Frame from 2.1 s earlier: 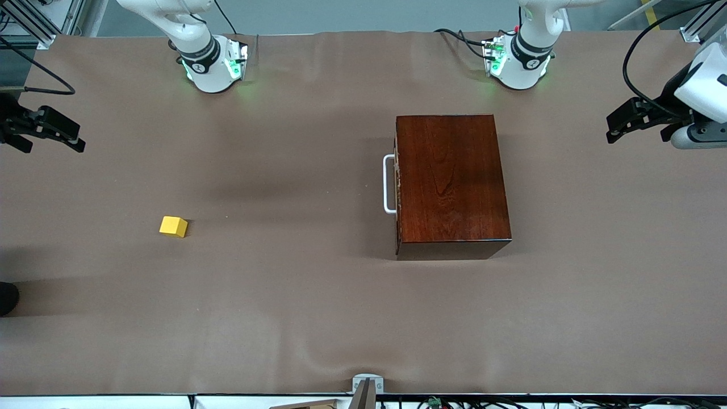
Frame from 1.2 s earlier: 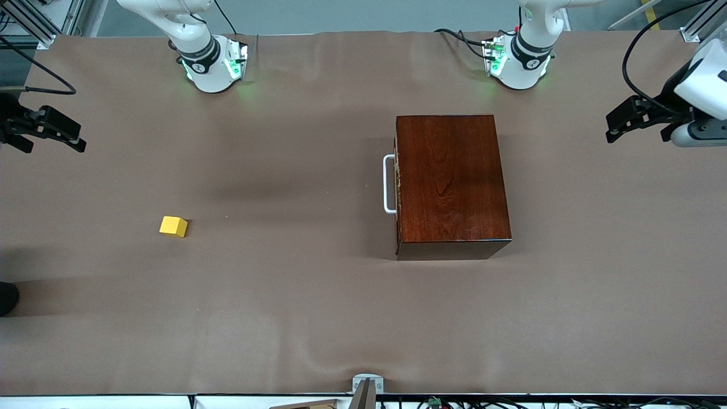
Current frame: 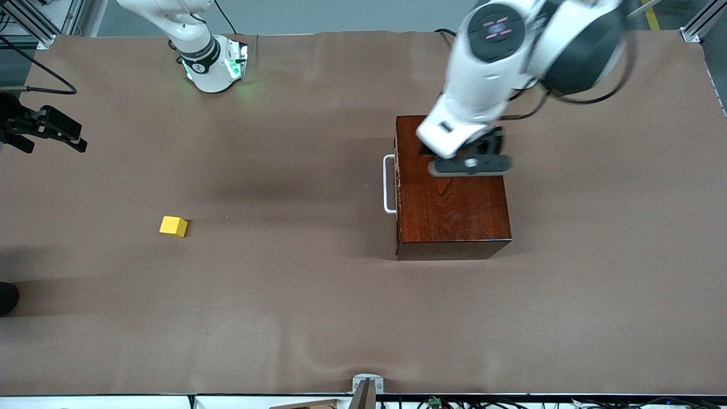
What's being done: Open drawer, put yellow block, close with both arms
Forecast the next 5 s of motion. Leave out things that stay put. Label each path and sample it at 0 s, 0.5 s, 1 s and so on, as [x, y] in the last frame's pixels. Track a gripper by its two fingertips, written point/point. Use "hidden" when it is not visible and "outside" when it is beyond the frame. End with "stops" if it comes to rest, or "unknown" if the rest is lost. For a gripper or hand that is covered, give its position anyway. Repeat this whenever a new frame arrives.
wooden drawer with white handle: [444, 185] [444, 185] [444, 185] [444, 185] [444, 185] [443, 185] [437, 185] [432, 185] stops
robot's left gripper: [431, 160]/[474, 159] [371, 182]/[408, 179] [357, 190]/[391, 186] [353, 192]/[385, 188] [361, 194]/[391, 190] [355, 195]/[385, 190] [348, 197]/[378, 191] [343, 200]/[373, 191] [338, 200]/[368, 191] stops

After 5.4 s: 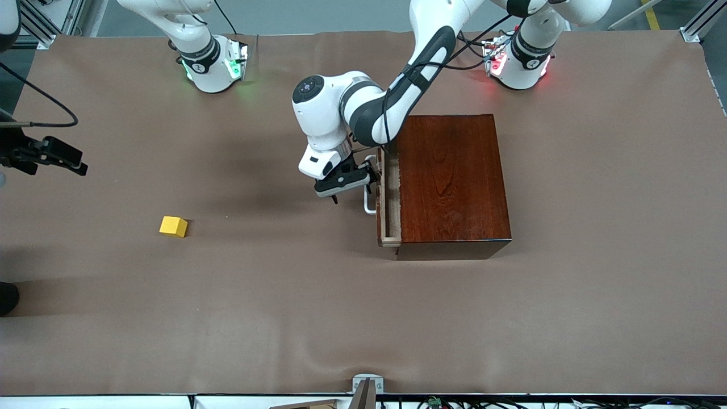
wooden drawer with white handle: [425, 185] [418, 185] [415, 185] [414, 185] [413, 185] [412, 185] [407, 185] stops
robot's left gripper: [337, 201]/[367, 192] [338, 201]/[368, 192] [325, 194]/[356, 190] [325, 194]/[356, 190] [325, 194]/[356, 190] [327, 195]/[358, 191] [314, 187]/[347, 183] [298, 175]/[331, 173] [302, 172]/[337, 168] [337, 163]/[375, 154] [418, 164]/[461, 150]
robot's right gripper: [38, 170]/[84, 171] [47, 186]/[91, 188] [58, 197]/[101, 199] [70, 207]/[111, 208] [81, 224]/[120, 225] [100, 232]/[136, 234] [113, 235]/[148, 237] [128, 239]/[161, 240] [134, 235]/[165, 237] [143, 233]/[173, 235] [152, 227]/[180, 229]

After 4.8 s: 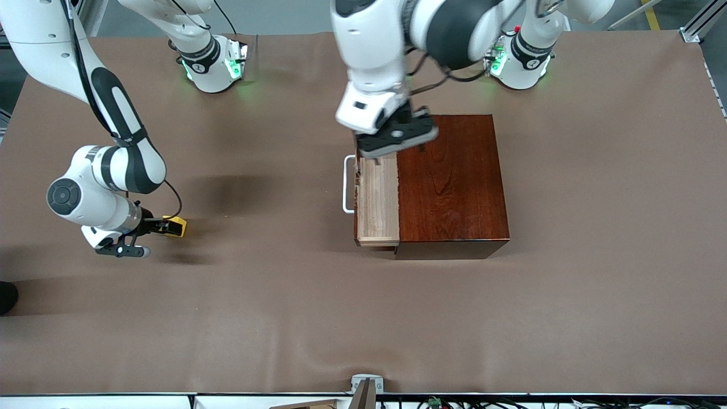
yellow block: [174, 227] [174, 227] [175, 226] [181, 221] [190, 207] [200, 185] [229, 164] [270, 149] [306, 146] [338, 150] [366, 155]
robot's left gripper: [377, 162]/[417, 149] [462, 169]/[506, 152] [514, 167]/[561, 148] [553, 168]/[601, 156] [583, 165]/[630, 160] [592, 162]/[642, 159] [594, 157]/[645, 156] [591, 150]/[641, 149] [605, 144]/[656, 143] stops
robot's right gripper: [148, 230]/[177, 232] [158, 227]/[178, 229] [163, 226]/[179, 227] [166, 222]/[184, 224] [169, 209]/[188, 212] [176, 185]/[194, 192] [210, 160]/[228, 171] [254, 141]/[269, 156] [301, 137]/[313, 155] [335, 138]/[344, 156] [358, 148]/[365, 166]

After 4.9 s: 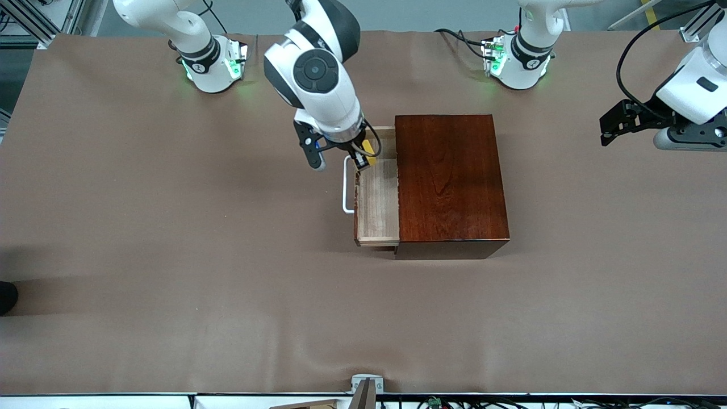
yellow block: [365, 153] [372, 162] [378, 168] [378, 171] stops
robot's left gripper: [604, 142]/[655, 144] [611, 143]/[662, 145] [611, 143]/[663, 145] [608, 143]/[659, 145] [585, 142]/[636, 147] [536, 140]/[584, 145] [472, 151]/[516, 150] [397, 165]/[435, 154] [340, 188]/[369, 167] [306, 199]/[329, 179] [313, 211]/[334, 190]
robot's right gripper: [355, 146]/[363, 164] [364, 155]/[369, 173] [370, 160]/[375, 177] [370, 164]/[375, 181] [368, 163]/[373, 187] [360, 163]/[365, 196] [329, 173]/[333, 210] [290, 172]/[299, 209] [241, 174]/[257, 210] [184, 174]/[208, 206] [134, 176]/[165, 199]

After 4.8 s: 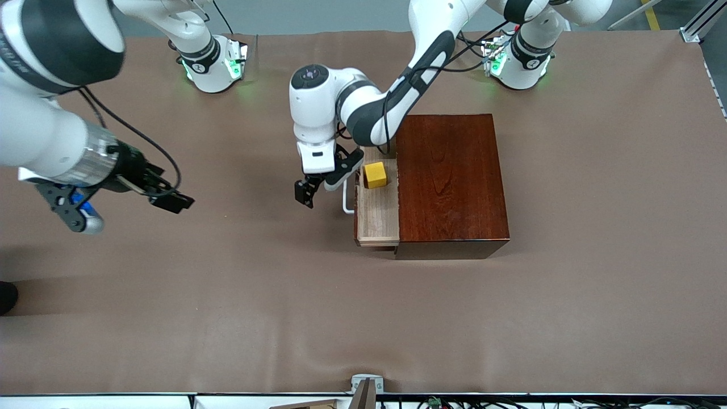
yellow block: [375, 175] [380, 175] [390, 175] hidden hidden hidden hidden hidden hidden hidden hidden
wooden drawer with white handle: [404, 185] [410, 185] [420, 185] [435, 185] [441, 185] stops
robot's left gripper: [309, 206]/[331, 185] [318, 211]/[338, 190] [330, 212]/[349, 189] [352, 211]/[370, 186] [361, 210]/[377, 184] [363, 209]/[379, 183] [345, 208]/[364, 184] [334, 200]/[359, 177] [393, 200]/[428, 177] [471, 203]/[512, 182] [546, 205]/[594, 192]
robot's right gripper: [160, 174]/[188, 202] [104, 175]/[139, 190] [70, 176]/[114, 179] [58, 168]/[104, 168] [53, 162]/[99, 161] [53, 155]/[99, 152] [40, 155]/[87, 152] stops

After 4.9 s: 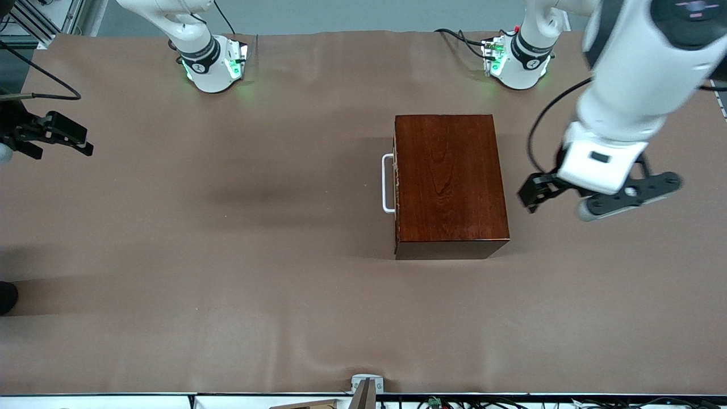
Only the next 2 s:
robot's left gripper: [532, 209]/[579, 194] [576, 186]/[625, 176] [592, 159]/[642, 151] [597, 135]/[647, 130] [602, 120]/[652, 119]

